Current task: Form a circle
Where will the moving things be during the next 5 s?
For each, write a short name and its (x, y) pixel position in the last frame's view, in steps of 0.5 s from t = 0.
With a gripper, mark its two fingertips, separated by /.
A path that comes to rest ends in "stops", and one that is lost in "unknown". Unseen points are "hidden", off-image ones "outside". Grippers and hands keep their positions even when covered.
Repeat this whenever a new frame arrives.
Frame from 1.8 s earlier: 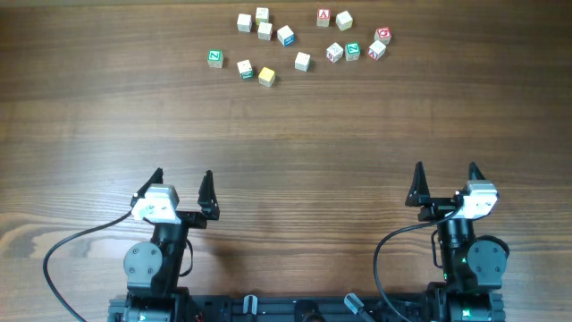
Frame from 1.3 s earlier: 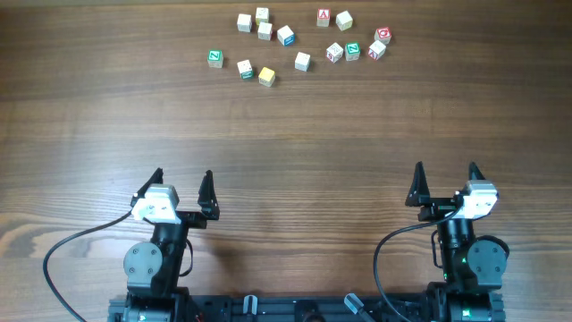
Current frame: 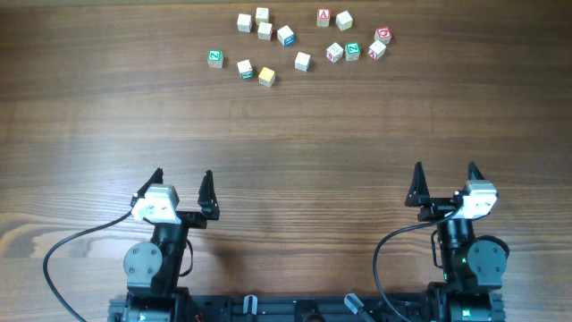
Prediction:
white block with green side: (245, 69) (245, 69) (245, 69) (245, 69) (245, 69) (245, 69) hidden hidden hidden (175, 106) hidden
robot's left gripper: (162, 168)/(209, 170) (162, 168)/(209, 170) (165, 165)/(212, 170) (150, 132)/(204, 137) (182, 40)/(233, 41) (208, 34)/(254, 35) (226, 64)/(262, 55) (229, 72)/(252, 62) (233, 78)/(240, 75) (170, 101)/(178, 96) (173, 140)/(179, 134)

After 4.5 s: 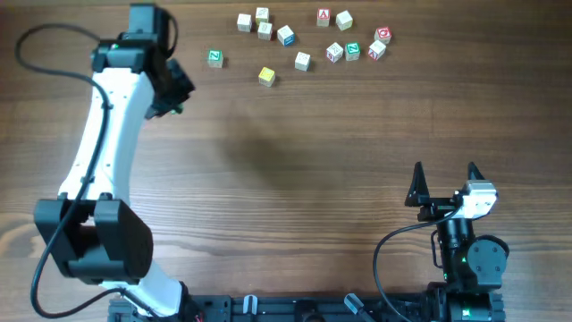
white block with green side: (175, 106) hidden hidden hidden (161, 130) (161, 130) (161, 130) hidden hidden (161, 130) (161, 130)
yellow block: (266, 77) (266, 77) (266, 77) (266, 77) (266, 77) (266, 77) (266, 77) (260, 72) (214, 101) (173, 169) (191, 189)
robot's left gripper: (170, 101)/(178, 96) (173, 140)/(179, 134) (147, 129)/(152, 122) (151, 135)/(167, 111) (100, 37)/(136, 1) (188, 25)/(230, 12) (237, 69)/(273, 73) (257, 79)/(260, 80) (217, 84)/(223, 85) (181, 166)/(190, 168) (184, 190)/(192, 186)
robot's right gripper: (419, 163)/(468, 163) (419, 163)/(468, 163) (419, 163)/(468, 163) (419, 163)/(468, 163) (419, 163)/(468, 163) (419, 163)/(468, 163) (419, 163)/(468, 163) (419, 163)/(468, 163) (419, 163)/(468, 163) (447, 157)/(494, 149) (387, 63)/(420, 57)

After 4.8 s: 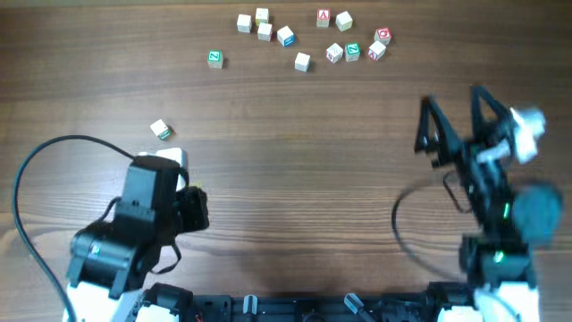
robot's left gripper: (195, 193)/(202, 192) (180, 166)/(186, 161) (149, 171)/(154, 165) (172, 144)/(178, 140) (180, 133)/(184, 128) (178, 138)/(184, 131) (176, 140)/(186, 128) (177, 135)/(184, 125) (178, 134)/(183, 128) (178, 136)/(183, 130) (177, 139)/(182, 133)
robot's right gripper: (426, 98)/(472, 86) (368, 73)/(391, 77) (373, 80)/(403, 88) (384, 84)/(417, 95) (385, 85)/(418, 98) stops

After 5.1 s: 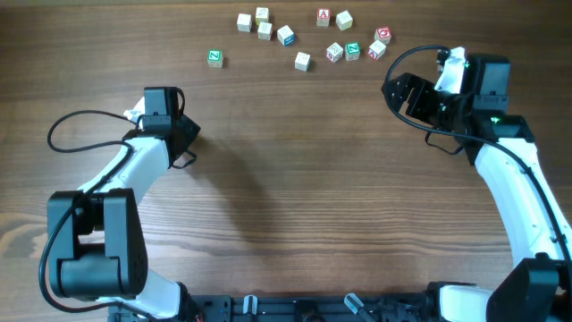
robot's left gripper: (177, 138)/(182, 133) (177, 139)/(183, 132) (175, 149)/(187, 137) (176, 145)/(185, 136) (177, 144)/(186, 135) (174, 146)/(189, 132) (168, 141)/(172, 138) (167, 147)/(168, 145) (116, 125)/(145, 101) (118, 142)/(156, 110) (119, 143)/(157, 112)
robot's right gripper: (385, 87)/(418, 101) (385, 87)/(418, 101) (385, 87)/(419, 101) (385, 87)/(419, 101) (385, 87)/(419, 101) (386, 87)/(419, 101) (386, 87)/(419, 101) (392, 91)/(413, 99) (331, 43)/(367, 45) (280, 56)/(315, 63) (299, 64)/(308, 66)

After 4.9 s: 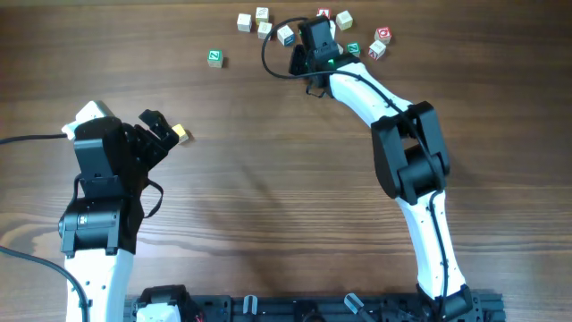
white block with green letter: hidden (253, 95) hidden (154, 184) hidden (154, 184) hidden hidden hidden hidden hidden
robot's left gripper: (123, 143)/(160, 112) (41, 218)/(67, 165) (54, 252)/(74, 197) (60, 256)/(74, 200) (112, 228)/(134, 179) (143, 189)/(179, 164) (132, 197)/(168, 174) (146, 198)/(168, 182) (153, 194)/(162, 189) (151, 154)/(161, 153) (157, 154)/(168, 155)
robot's right gripper: (297, 59)/(307, 61) (248, 94)/(255, 94) (187, 161)/(193, 154) (179, 171)/(192, 154) (267, 92)/(305, 79) (309, 83)/(350, 91) (312, 80)/(354, 90) (312, 80)/(354, 90) (312, 82)/(355, 92) (341, 63)/(386, 73) (341, 58)/(385, 68)

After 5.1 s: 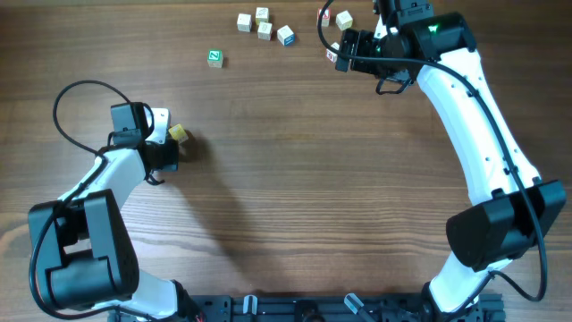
robot's left gripper: (156, 154)/(170, 155) (142, 153)/(182, 155) (124, 123)/(167, 110) (186, 122)/(203, 117) (197, 121)/(203, 118) (192, 132)/(197, 130) (189, 133)/(194, 131) (188, 137)/(192, 134) (192, 122)/(195, 120) (188, 125)/(191, 123) (189, 128)/(191, 127)

